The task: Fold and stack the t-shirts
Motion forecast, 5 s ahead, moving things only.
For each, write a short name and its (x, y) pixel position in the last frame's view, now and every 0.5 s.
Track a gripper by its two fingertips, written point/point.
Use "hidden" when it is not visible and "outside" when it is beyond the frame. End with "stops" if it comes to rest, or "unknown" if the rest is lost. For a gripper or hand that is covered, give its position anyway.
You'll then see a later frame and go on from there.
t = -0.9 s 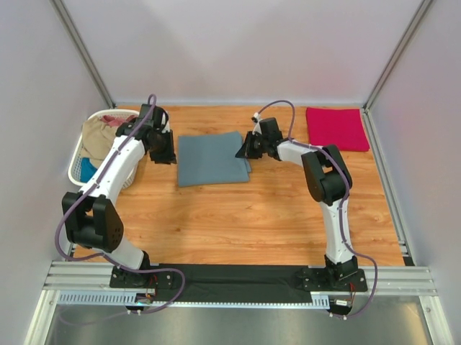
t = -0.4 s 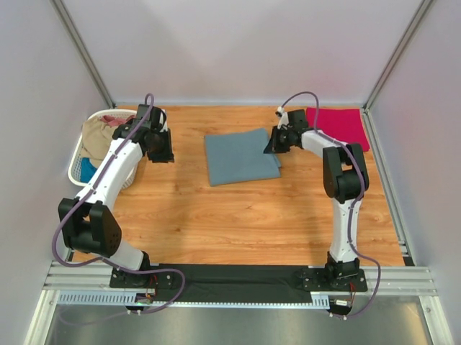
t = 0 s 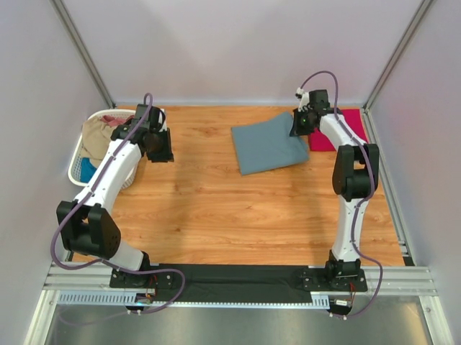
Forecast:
folded grey-blue t-shirt: (269, 144) (303, 122) (317, 120) (329, 120) (336, 120) stops
robot's left gripper: (169, 160)/(173, 159) (169, 160)/(174, 159) (170, 159)/(176, 158) (172, 160)/(178, 159) (175, 161)/(182, 160) stops
robot's right gripper: (293, 134)/(293, 134) (322, 105)/(322, 105) (361, 118)/(361, 118) (357, 117)/(367, 121) (354, 110)/(361, 116) (327, 138)/(330, 142) (328, 132)/(331, 139) (327, 130)/(329, 136) (330, 128)/(330, 128) (329, 140)/(329, 140) (333, 129)/(333, 129)

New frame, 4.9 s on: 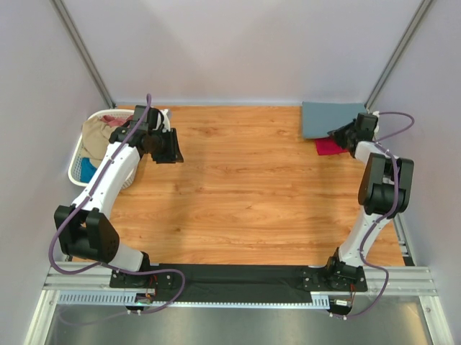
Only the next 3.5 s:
folded grey-blue t-shirt: (333, 120) (333, 124) (332, 128) (332, 129) (334, 125) stops
robot's left gripper: (176, 161)/(183, 160) (177, 161)/(184, 160) (177, 161)/(184, 160) (178, 162)/(185, 160) (177, 161)/(184, 160) (176, 151)/(184, 151) (183, 160)/(196, 163) (176, 168)/(192, 176)
robot's right gripper: (330, 133)/(330, 133) (328, 147)/(328, 147) (329, 144)/(332, 148) (321, 155)/(322, 157) (320, 145)/(321, 147) (323, 141)/(327, 146) (308, 161)/(329, 171) (310, 179)/(333, 187)

